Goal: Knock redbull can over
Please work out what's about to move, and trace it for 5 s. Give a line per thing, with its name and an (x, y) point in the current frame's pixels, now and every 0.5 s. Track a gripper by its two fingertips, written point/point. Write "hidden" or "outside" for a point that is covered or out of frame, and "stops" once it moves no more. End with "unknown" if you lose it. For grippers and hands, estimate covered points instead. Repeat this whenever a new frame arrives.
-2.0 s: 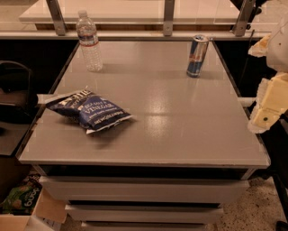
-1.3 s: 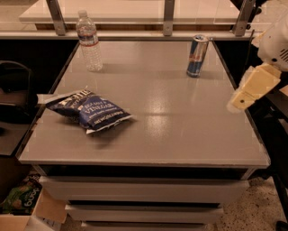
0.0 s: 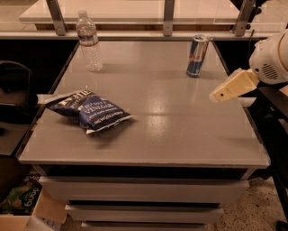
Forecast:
robot gripper: (213, 97)/(252, 51) (205, 85)/(247, 46) (196, 74)/(241, 37) (188, 66)/(234, 32) (186, 69)/(229, 37) (187, 72)/(225, 42) (187, 73)/(221, 41) (186, 72)/(217, 38) (184, 66)/(207, 40) (183, 60)/(199, 44) (184, 57)/(196, 46)

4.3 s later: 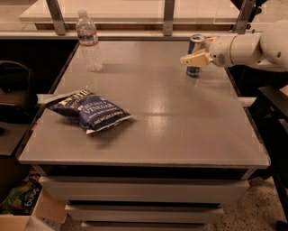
blue and silver Red Bull can: (195, 56) (194, 55) (192, 55) (189, 55) (186, 55) (181, 61) (179, 68) (177, 73) (176, 75) (176, 77) (174, 78)
robot gripper: (183, 60)/(199, 43) (184, 58)/(197, 45) (182, 58)/(194, 46) (180, 61)/(190, 46) (178, 63)/(186, 46) (174, 71)/(178, 52) (172, 78)/(175, 59) (172, 83)/(173, 63) (171, 85)/(171, 65) (171, 88)/(169, 65) (173, 91)/(167, 62)

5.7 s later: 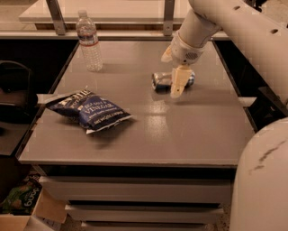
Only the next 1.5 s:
robot gripper: (175, 96)/(164, 59) (177, 98)/(164, 56) (177, 98)/(165, 54) (179, 97)/(167, 53)

